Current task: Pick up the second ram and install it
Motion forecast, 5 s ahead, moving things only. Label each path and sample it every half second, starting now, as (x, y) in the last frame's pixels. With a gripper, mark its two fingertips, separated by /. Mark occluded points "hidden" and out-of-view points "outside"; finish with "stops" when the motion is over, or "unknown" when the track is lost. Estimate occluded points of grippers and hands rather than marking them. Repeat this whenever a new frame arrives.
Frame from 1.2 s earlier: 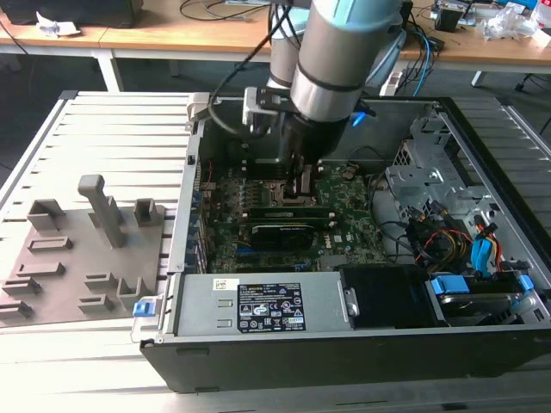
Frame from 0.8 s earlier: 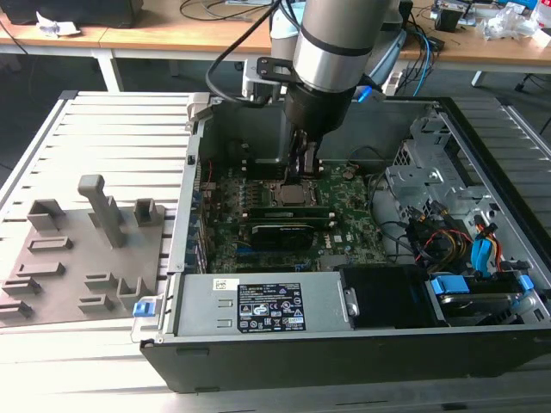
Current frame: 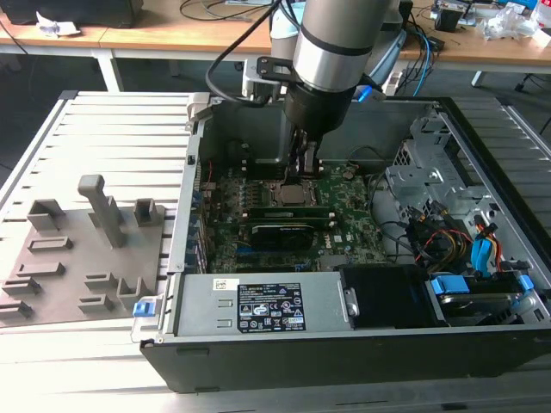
gripper: (282, 199)/(282, 199) (283, 199)/(283, 199) (292, 199)/(292, 199) (310, 198)/(310, 198) (323, 198)/(323, 198) (334, 200)/(335, 200) (337, 206)/(337, 206) (322, 212)/(322, 212) (320, 218)/(320, 218) (319, 223)/(320, 224) (319, 226)/(319, 227)

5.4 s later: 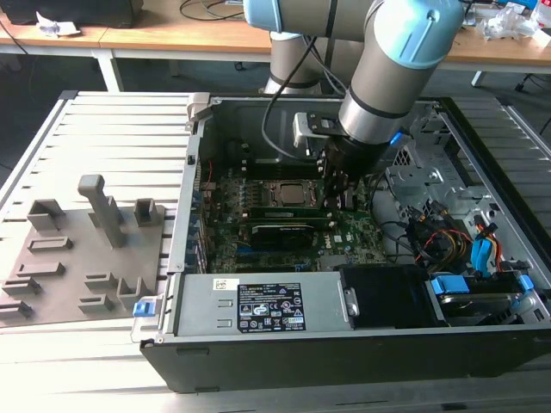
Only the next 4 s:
gripper: (319, 224)/(319, 224) (320, 218)/(320, 218) (305, 219)/(305, 219) (285, 220)/(285, 220) (267, 222)/(267, 222) (258, 226)/(258, 226) (255, 229)/(255, 229) (256, 225)/(256, 225) (277, 224)/(277, 224)

